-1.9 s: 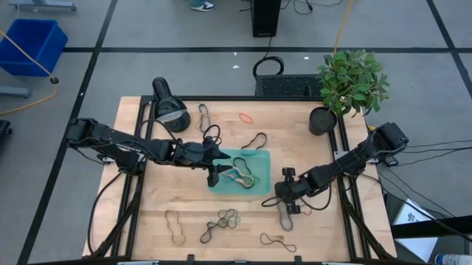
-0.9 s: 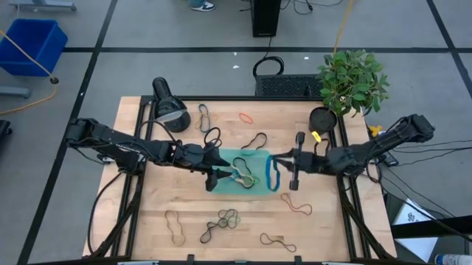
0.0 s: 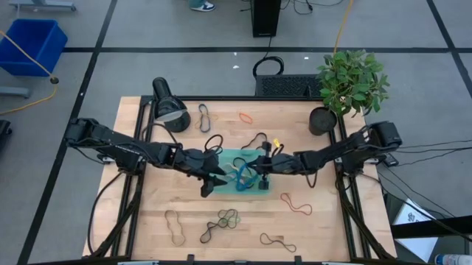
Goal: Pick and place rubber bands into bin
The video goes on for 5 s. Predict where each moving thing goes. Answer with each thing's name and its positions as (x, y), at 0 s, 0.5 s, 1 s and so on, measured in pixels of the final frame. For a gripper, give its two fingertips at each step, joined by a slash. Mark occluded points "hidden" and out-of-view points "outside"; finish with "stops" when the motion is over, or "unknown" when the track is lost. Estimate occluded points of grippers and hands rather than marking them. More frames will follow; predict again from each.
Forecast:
tan rubber band: (175, 227) (175, 227) (175, 227) (175, 227) (175, 227) (175, 228) (176, 230) (185, 223) (202, 199) (220, 175) (230, 174)
robot's left gripper: (226, 175)/(227, 183) (215, 187)/(216, 195) (183, 196)/(187, 205) (171, 205)/(174, 213) (168, 204)/(172, 213) (169, 209)/(170, 212) (166, 214)/(166, 215) (165, 217)/(165, 217) (199, 203)/(199, 203) (221, 165)/(221, 165) (235, 163)/(235, 164)
robot's right gripper: (245, 165)/(245, 165) (245, 168)/(246, 167) (245, 171)/(245, 165) (245, 172)/(246, 163) (245, 172)/(246, 163) (245, 172)/(246, 163) (242, 172)/(243, 163) (243, 167)/(244, 158) (247, 171)/(247, 161) (251, 184)/(251, 174) (262, 188)/(261, 179)

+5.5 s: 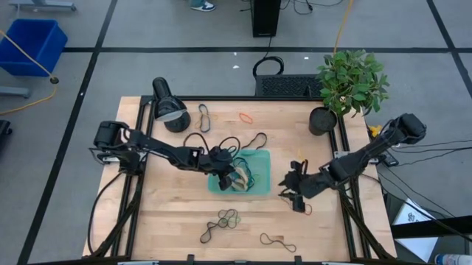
red rubber band: (296, 204) (296, 204) (296, 204) (296, 204) (296, 204) (296, 205) (292, 201) (276, 192) (259, 183) (243, 174) (240, 175)
robot's left gripper: (234, 169)/(235, 170) (236, 166)/(237, 169) (237, 165)/(238, 167) (239, 164)/(240, 167) (239, 168)/(240, 170) (239, 161)/(240, 164) (238, 168)/(238, 171) (236, 181)/(235, 184) (231, 187)/(231, 190) (228, 191)/(228, 194) (227, 193)/(227, 196)
robot's right gripper: (279, 196)/(279, 187) (292, 209)/(292, 200) (296, 214)/(296, 205) (300, 214)/(299, 207) (301, 212)/(301, 210) (298, 212)/(298, 212) (291, 201)/(291, 201) (273, 172)/(273, 172) (257, 169)/(257, 169) (251, 175)/(251, 175) (251, 176)/(251, 176)

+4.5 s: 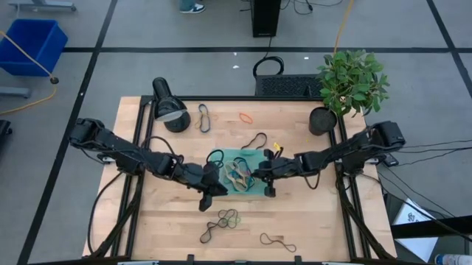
robot's left gripper: (228, 191)/(228, 194) (227, 193)/(227, 196) (222, 204)/(222, 207) (217, 205)/(217, 209) (214, 222)/(214, 225) (214, 218)/(216, 228) (217, 218)/(218, 229) (214, 217)/(216, 229) (210, 220)/(212, 230) stops

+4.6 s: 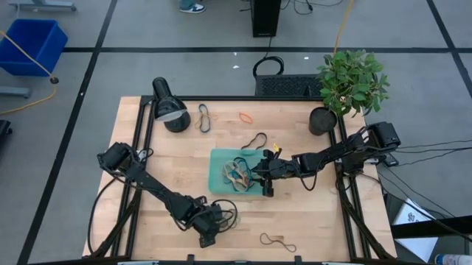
black rubber band: (218, 225) (216, 223) (214, 221) (214, 199) (224, 178) (236, 171) stops
robot's left gripper: (211, 220)/(213, 230) (211, 221)/(212, 226) (207, 226)/(207, 227) (212, 201)/(213, 201) (227, 166)/(227, 167) (234, 166)/(234, 167) (234, 164)/(235, 168) (236, 164)/(236, 171) (234, 187)/(232, 196) (230, 200)/(228, 209) (233, 210)/(231, 218)

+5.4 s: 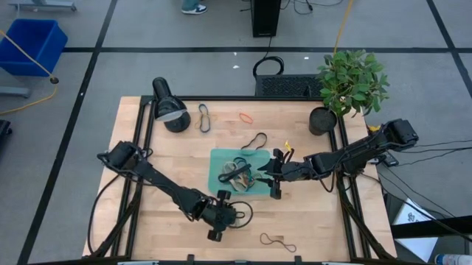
light green rubber band: (231, 219) (231, 219) (231, 219) (231, 219) (231, 219) (231, 213) (231, 196) (240, 183) (246, 181) stops
robot's left gripper: (233, 214)/(232, 222) (230, 215)/(228, 223) (232, 216)/(231, 224) (230, 214)/(229, 222) (228, 215)/(227, 221) (228, 218)/(228, 219) (232, 210)/(232, 210) (234, 179)/(234, 179) (232, 178)/(232, 179) (232, 178)/(232, 180) (230, 179)/(231, 189)

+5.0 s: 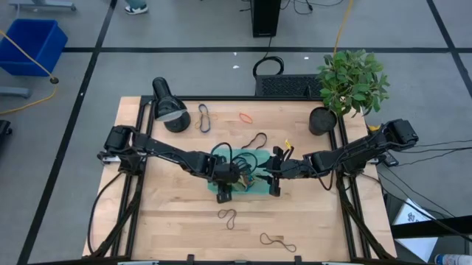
black rubber band: (235, 172) (235, 181) stops
robot's left gripper: (230, 179)/(231, 189) (231, 183)/(229, 196) (228, 197)/(226, 211) (233, 208)/(232, 221) (230, 201)/(231, 214) (226, 195)/(227, 207) (230, 200)/(231, 212) (232, 205)/(233, 217) (233, 210)/(235, 222) (230, 209)/(232, 221) (230, 211)/(231, 214)

